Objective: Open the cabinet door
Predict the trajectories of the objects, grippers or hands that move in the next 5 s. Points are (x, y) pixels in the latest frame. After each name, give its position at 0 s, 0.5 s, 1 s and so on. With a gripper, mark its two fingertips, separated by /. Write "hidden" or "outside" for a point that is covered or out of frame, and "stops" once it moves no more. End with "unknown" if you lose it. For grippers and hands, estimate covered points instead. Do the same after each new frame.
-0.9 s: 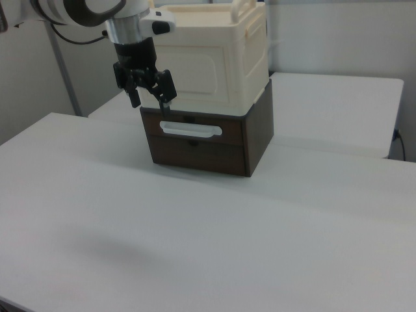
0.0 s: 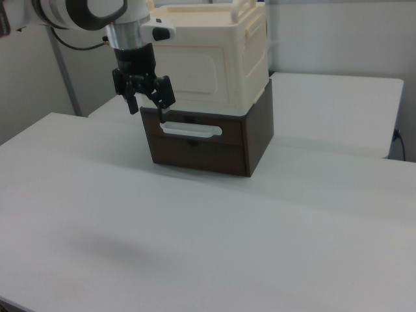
cream cabinet door with orange handle: (183, 73) (183, 73) (183, 73) (183, 73) (183, 73) (182, 74) (182, 76) (181, 77) (180, 82) (182, 88) (189, 93)
gripper: (164, 122)/(137, 114) (157, 110)/(129, 105) (162, 89)/(135, 88) (155, 77)/(129, 77) (155, 78)/(136, 79) (153, 77)/(144, 77) (149, 77)/(145, 77) (143, 83)/(138, 83) (153, 97)/(129, 95) (150, 115)/(123, 108) (157, 121)/(128, 114)

